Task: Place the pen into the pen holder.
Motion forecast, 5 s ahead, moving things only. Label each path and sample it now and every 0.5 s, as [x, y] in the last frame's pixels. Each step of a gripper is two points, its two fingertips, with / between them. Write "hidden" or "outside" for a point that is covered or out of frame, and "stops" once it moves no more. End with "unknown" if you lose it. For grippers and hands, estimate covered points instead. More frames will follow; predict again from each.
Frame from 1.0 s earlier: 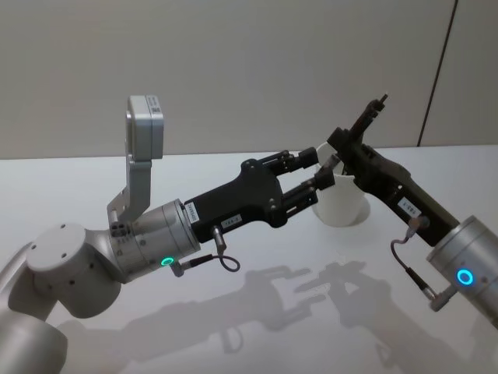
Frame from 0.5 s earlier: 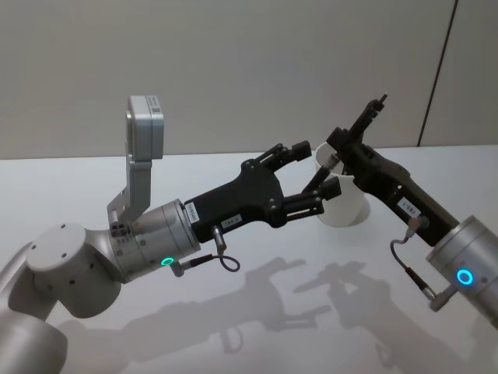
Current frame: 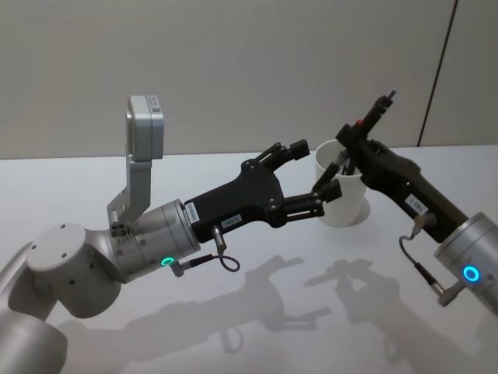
black pen: [352, 142] [382, 122] [399, 104] [387, 101] [363, 117] hidden hidden hidden [353, 181] stops
robot's left gripper: [309, 148]/[339, 187] [309, 148]/[339, 187] [309, 148]/[339, 187] [309, 148]/[339, 187] [309, 148]/[339, 187] [309, 148]/[339, 187] [309, 148]/[339, 187] [309, 148]/[339, 187] [309, 148]/[339, 187] [303, 148]/[336, 185] [285, 148]/[323, 181]
robot's right gripper: [346, 127]/[352, 128] [378, 110]/[385, 109] [392, 86]/[400, 84] [377, 86]/[384, 83] [352, 104]/[359, 101] [339, 116]/[347, 112] [323, 124]/[353, 109] [318, 125]/[363, 103] [333, 113]/[380, 91] [343, 116]/[392, 96] [366, 149]/[416, 131]

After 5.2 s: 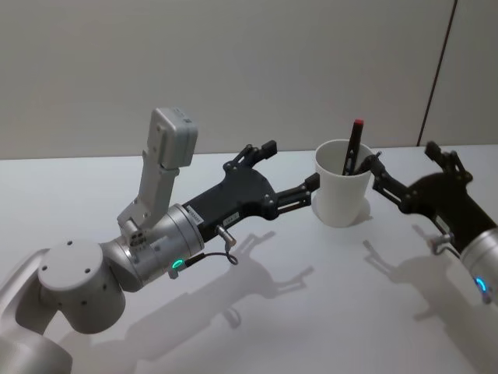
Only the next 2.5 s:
robot's left gripper: [275, 147]/[316, 179] [252, 143]/[296, 172] [225, 137]/[273, 164] [207, 131]/[257, 157] stops
robot's right gripper: [375, 162]/[427, 145] [383, 173]/[436, 156] stops

